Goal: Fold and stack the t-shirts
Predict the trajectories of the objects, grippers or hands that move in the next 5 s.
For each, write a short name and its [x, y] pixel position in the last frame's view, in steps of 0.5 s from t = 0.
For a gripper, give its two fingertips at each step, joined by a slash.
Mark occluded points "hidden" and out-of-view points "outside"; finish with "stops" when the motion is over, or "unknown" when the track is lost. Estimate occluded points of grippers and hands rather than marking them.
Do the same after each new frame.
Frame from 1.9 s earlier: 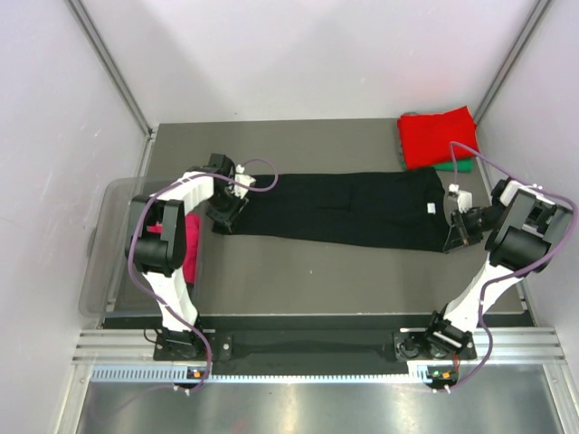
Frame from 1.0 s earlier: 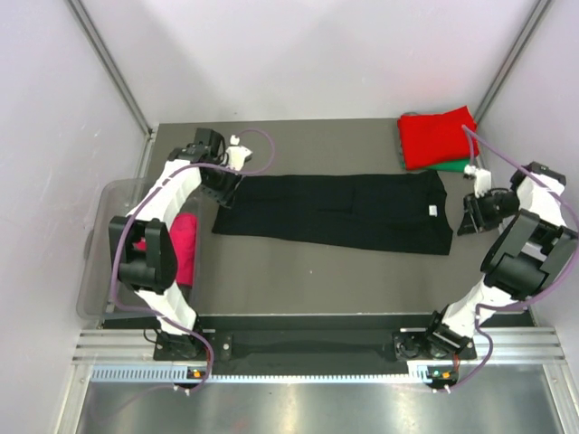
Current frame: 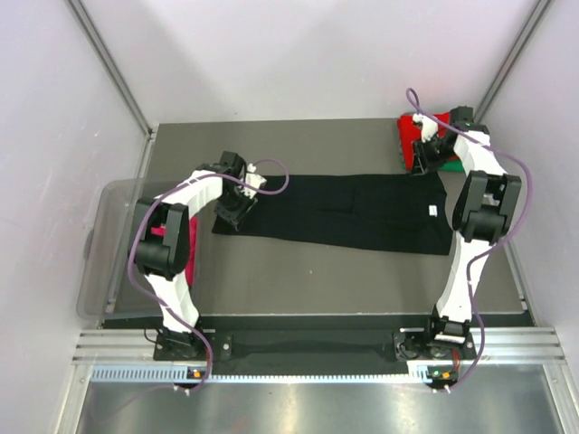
robot's right gripper: [410, 173]/[415, 171] [404, 181]/[410, 179] [402, 184]/[408, 181] [403, 185]/[407, 184] [402, 188]/[403, 187] [403, 187]/[404, 186] [408, 181]/[409, 180] [413, 175]/[417, 173] [423, 180]/[426, 179] [428, 175]/[432, 174] [404, 153]/[410, 149]

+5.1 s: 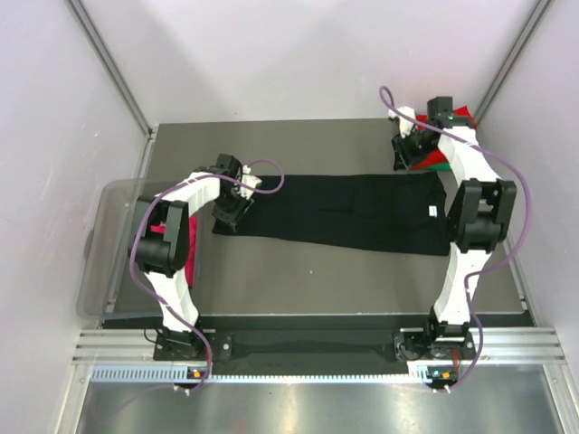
robot's right gripper: [395, 169]/[401, 165] [401, 187]/[408, 183] [404, 191]/[411, 187] [405, 190]/[409, 187] [406, 187]/[406, 187] [408, 179]/[408, 179] [409, 170]/[409, 170] [398, 167]/[399, 167] [393, 165]/[398, 162] [367, 163]/[373, 157] [353, 184]/[359, 179]

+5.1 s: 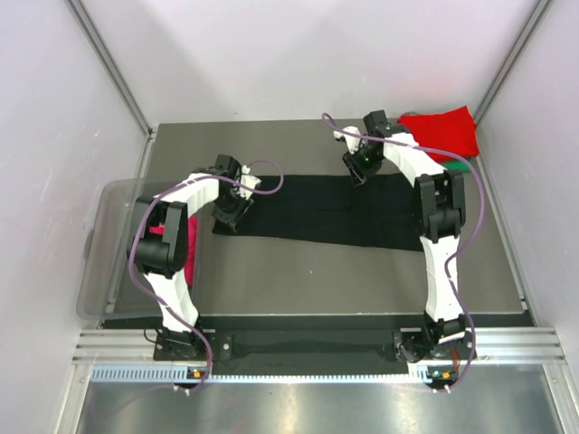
black t-shirt: [339, 210] [339, 210] [339, 210] [339, 210] [339, 210] [339, 210] [340, 210] [340, 212] [341, 217] [339, 227] [332, 232]
robot's left gripper: [228, 227]/[237, 232] [228, 227]/[237, 232] [228, 227]/[237, 232] [228, 227]/[236, 233] [228, 214]/[237, 224] [227, 224]/[234, 236] [228, 227]/[233, 237] [231, 232]/[231, 232] [230, 254]/[230, 254] [225, 278]/[225, 278] [219, 286]/[219, 286]
robot's right gripper: [354, 184]/[360, 179] [355, 185]/[356, 184] [352, 186]/[352, 186] [351, 183]/[355, 178] [374, 159]/[384, 152] [416, 211]/[424, 209] [428, 212]/[438, 211] [434, 218]/[444, 218] [432, 211]/[443, 212] [424, 198]/[435, 197] [413, 192]/[422, 191]

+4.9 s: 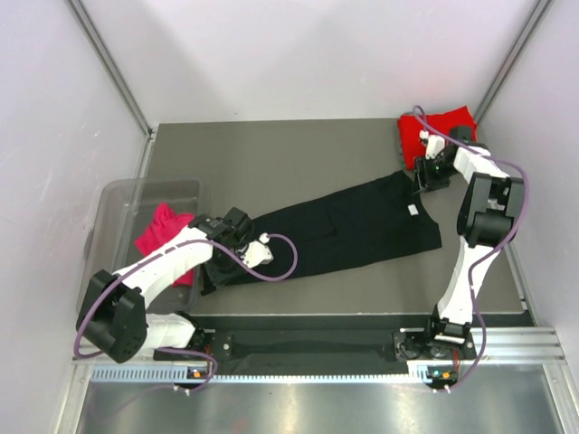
black t-shirt: [332, 232] [332, 232] [318, 233] [318, 235] [324, 236] [326, 235] [326, 234] [326, 231] [328, 222] [333, 217] [335, 217]
robot's left gripper: [219, 286]/[219, 286] [222, 288]/[222, 288] [233, 306]/[233, 306] [269, 315]/[269, 315] [302, 320]/[302, 320] [298, 314]/[298, 314] [298, 313]/[298, 313] [305, 312]/[305, 312] [327, 305]/[327, 305] [353, 294]/[352, 298] [382, 255]/[381, 276]
robot's right gripper: [412, 192]/[423, 191] [412, 193]/[412, 193] [375, 173]/[375, 173] [356, 148]/[356, 148] [345, 132]/[353, 125] [375, 148]/[384, 141] [373, 170]/[381, 164] [372, 160]/[372, 160] [351, 138]/[351, 138] [340, 124]/[340, 124] [359, 98]/[375, 90]

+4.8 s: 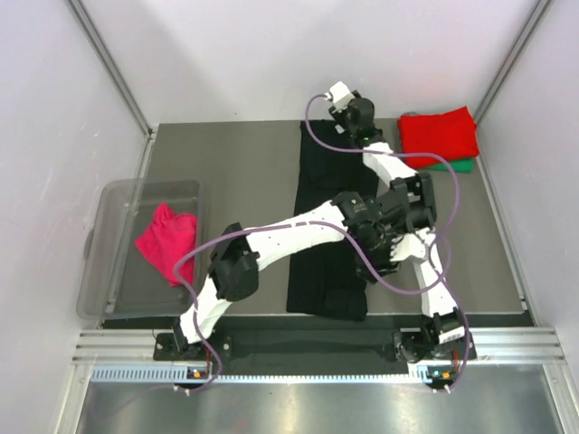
black t-shirt: [335, 217] [335, 217] [335, 217] [335, 217] [335, 217] [335, 209] [336, 195] [337, 184] [337, 181] stops
robot's left gripper: [376, 270]/[374, 283] [293, 187]/[306, 197] [269, 240]/[284, 238] [270, 293]/[284, 285] [284, 302]/[295, 297] [291, 298]/[291, 298] [289, 229]/[289, 229] [298, 193]/[298, 193] [302, 181]/[302, 181] [300, 173]/[305, 172] [270, 196]/[284, 191]
robot's right gripper: [345, 110]/[357, 101] [399, 107]/[421, 100] [368, 256]/[383, 257] [368, 296]/[380, 302] [366, 304]/[374, 308] [363, 307]/[363, 307] [367, 267]/[367, 267] [373, 222]/[373, 222] [375, 205]/[375, 205] [373, 193]/[375, 193] [372, 208]/[383, 208]

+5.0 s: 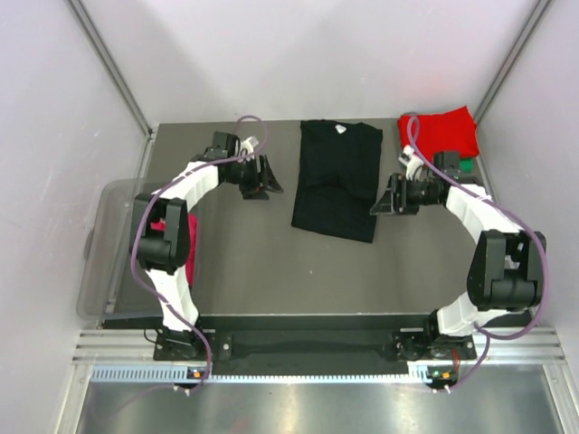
black t-shirt: [337, 179] [337, 179] [337, 179] [335, 181] [332, 182] [325, 182] [322, 184] [322, 185] [322, 182] [321, 177] [318, 178]
robot's left gripper: [270, 199]/[284, 193] [280, 215]/[292, 209] [292, 227]/[304, 221] [298, 228]/[300, 226] [296, 233]/[296, 233] [293, 227]/[293, 227] [285, 223]/[285, 223] [287, 201]/[287, 201] [285, 171]/[285, 171] [281, 160]/[281, 160] [265, 140]/[277, 137]
robot's right gripper: [372, 212]/[383, 213] [369, 239]/[379, 245] [366, 243]/[374, 250] [363, 239]/[368, 246] [367, 240]/[367, 240] [374, 217]/[374, 217] [376, 208]/[376, 208] [375, 196]/[375, 196] [364, 161]/[364, 161] [351, 145]/[351, 145] [349, 150]/[365, 148]

